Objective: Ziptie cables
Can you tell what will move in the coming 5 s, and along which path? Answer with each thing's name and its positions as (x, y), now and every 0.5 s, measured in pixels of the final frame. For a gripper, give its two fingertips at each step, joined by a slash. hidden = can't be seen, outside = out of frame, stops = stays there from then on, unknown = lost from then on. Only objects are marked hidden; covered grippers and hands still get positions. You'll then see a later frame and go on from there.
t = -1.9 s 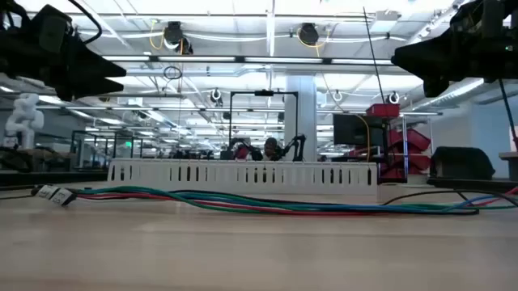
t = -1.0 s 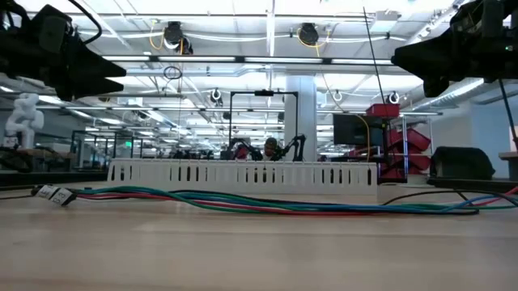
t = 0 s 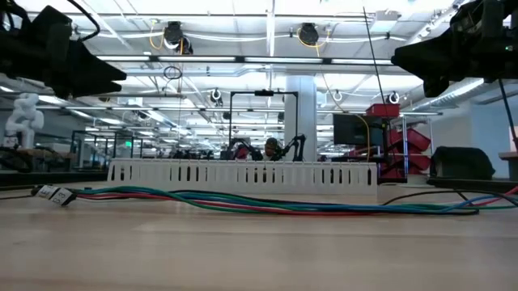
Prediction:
black zip tie: (13, 189) (13, 189) (13, 189) (13, 189) (13, 189) (13, 189) (13, 189) (13, 189) (13, 189) (13, 190) (58, 149)
robot's left gripper: (122, 85)/(127, 75) (114, 78)/(122, 89) (114, 75)/(124, 85) (111, 88)/(125, 70) (120, 84)/(130, 66) (132, 83)/(135, 59) (88, 106)/(103, 103) (48, 148)/(67, 147) (3, 191)/(28, 194) (36, 194)/(38, 195) (117, 138)/(117, 138)
robot's right gripper: (395, 53)/(391, 59) (395, 53)/(391, 59) (395, 53)/(391, 59) (395, 53)/(391, 59) (395, 53)/(391, 59) (385, 71)/(385, 77) (345, 102)/(346, 106) (328, 116)/(329, 120) (334, 114)/(334, 118) (337, 120)/(337, 121) (336, 120)/(336, 120)

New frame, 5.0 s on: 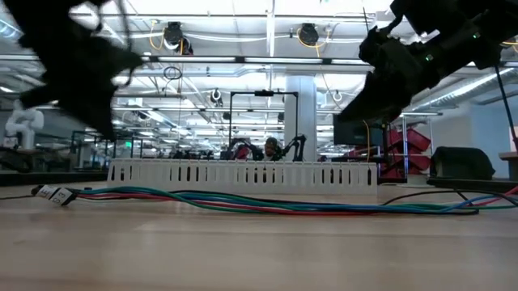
black zip tie: (58, 149) (145, 124) (187, 118) (191, 122) (210, 135) (311, 138) (363, 55) (341, 59) (311, 82) (307, 79) (311, 88)
robot's left gripper: (117, 138)/(117, 138) (255, 21)/(255, 21) (271, 52)/(271, 52) (271, 53)/(271, 53) (264, 65)/(265, 63) (268, 48)/(270, 30) (334, 29)/(328, 2) (348, 12)/outside (372, 14)/outside outside outside
robot's right gripper: (336, 120)/(336, 120) (303, 55)/(303, 56) (292, 51)/(290, 61) (270, 42)/(268, 51) (271, 59)/(271, 59) (343, 25)/(343, 25) outside outside outside outside outside

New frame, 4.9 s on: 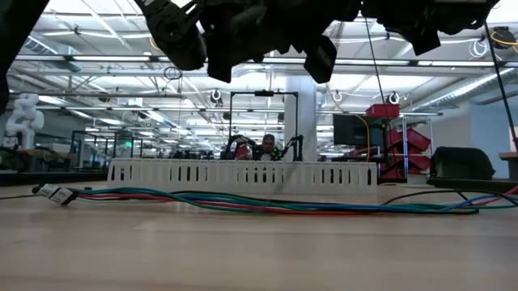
black zip tie: (308, 81) (326, 118) (341, 146) (341, 137) (341, 137) (338, 140) (326, 133) (339, 123) (334, 119) (288, 106) (248, 109)
robot's left gripper: outside (363, 60)/(363, 60) (353, 98)/(353, 98) (350, 104)/(350, 104) (349, 106)/(349, 106) (348, 108)/(348, 108) (341, 117)/(342, 113) (218, 97)/(218, 87) (176, 121)/(175, 118) (168, 87)/(166, 77) (145, 126)/(136, 117)
robot's right gripper: outside outside (357, 71)/(357, 79) (350, 86)/(349, 94) (357, 92)/(353, 102) (345, 87)/(344, 94) (332, 73)/(332, 74) (313, 58)/(313, 58) (293, 30)/(293, 30) (267, 27)/(267, 27) (234, 24)/(234, 24)

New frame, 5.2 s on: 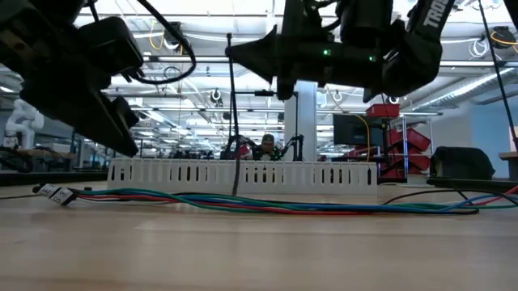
black zip tie: (236, 116) (234, 119) (231, 138) (228, 158) (231, 162) (230, 158) (229, 154) (246, 168) (264, 183) (268, 190) (269, 195)
multicolored cable bundle: (275, 204) (277, 204) (290, 201) (303, 188) (301, 205) (301, 205) (301, 205) (284, 202) (267, 198) (257, 199) (248, 202)
robot's left gripper: (134, 151)/(120, 141) (137, 201)/(120, 195) (149, 190)/(149, 190) (181, 161)/(178, 157) (229, 129)/(234, 119) (234, 119)/(234, 117) (235, 114)/(235, 114) (227, 126)/(227, 126) (255, 138)/(255, 138) (270, 115)/(270, 115) (249, 99)/(249, 99)
robot's right gripper: (225, 51)/(225, 51) (230, 43)/(230, 43) (225, 71)/(225, 71) (219, 87)/(219, 87) (216, 103)/(216, 103) (216, 96)/(216, 96) (213, 93)/(215, 98) (294, 103)/(289, 107) (421, 131)/(381, 148) (513, 158)/(442, 172) outside/(470, 256)

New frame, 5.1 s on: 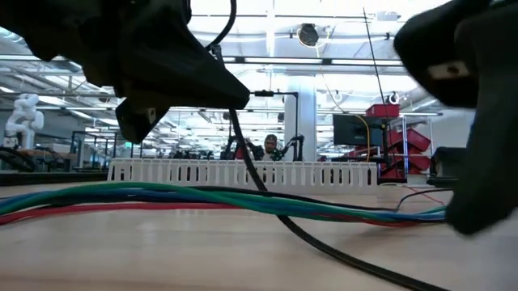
black zip tie: (269, 196) (257, 194) (279, 195) (301, 195) (295, 196) (296, 195) (309, 178) (311, 148) (280, 134) (251, 120) (236, 116)
multicolored cable bundle: (247, 202) (242, 205) (241, 203) (241, 200) (241, 204) (241, 199) (243, 177) (247, 159) (247, 174) (248, 185) (255, 182)
robot's left gripper: (247, 98)/(247, 98) (255, 110)/(255, 110) (274, 154)/(274, 154) (291, 134)/(291, 134) (289, 137)/(289, 137) (289, 137)/(289, 137) (293, 141)/(293, 141) (268, 105)/(268, 105) (257, 87)/(257, 87) (251, 100)/(251, 100) (234, 106)/(234, 106)
robot's right gripper: outside/(469, 227) outside outside outside outside outside outside outside (334, 9)/(334, 9) (223, 10)/(223, 10) (223, 61)/(223, 61)

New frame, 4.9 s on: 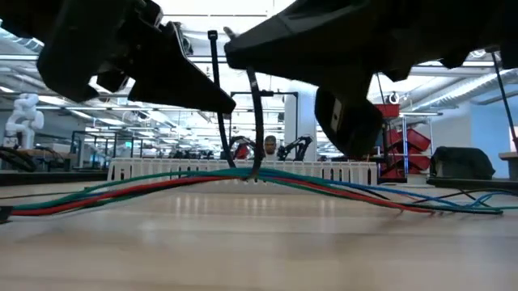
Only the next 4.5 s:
black zip tie: (240, 115) (224, 123) (225, 123) (221, 120) (213, 126) (210, 132) stops
multicolored cable bundle: (255, 181) (257, 184) (257, 181) (259, 178) (259, 182) (260, 187) (261, 191) (261, 195) stops
robot's left gripper: (234, 105)/(234, 105) (223, 117)/(223, 117) (226, 117)/(226, 117) (226, 117)/(226, 117) (223, 124)/(223, 124) (215, 125)/(215, 125) (217, 125)/(217, 125) (221, 124)/(221, 124) (225, 125)/(225, 125) (228, 125)/(228, 125)
robot's right gripper: (227, 58)/(227, 58) (213, 77)/(213, 77) (210, 77)/(210, 77) (203, 68)/(203, 68) (198, 67)/(198, 67) (199, 89)/(199, 89) (195, 62)/(200, 84) (204, 68)/(213, 109) (205, 84)/(211, 107) (202, 87)/(206, 101)

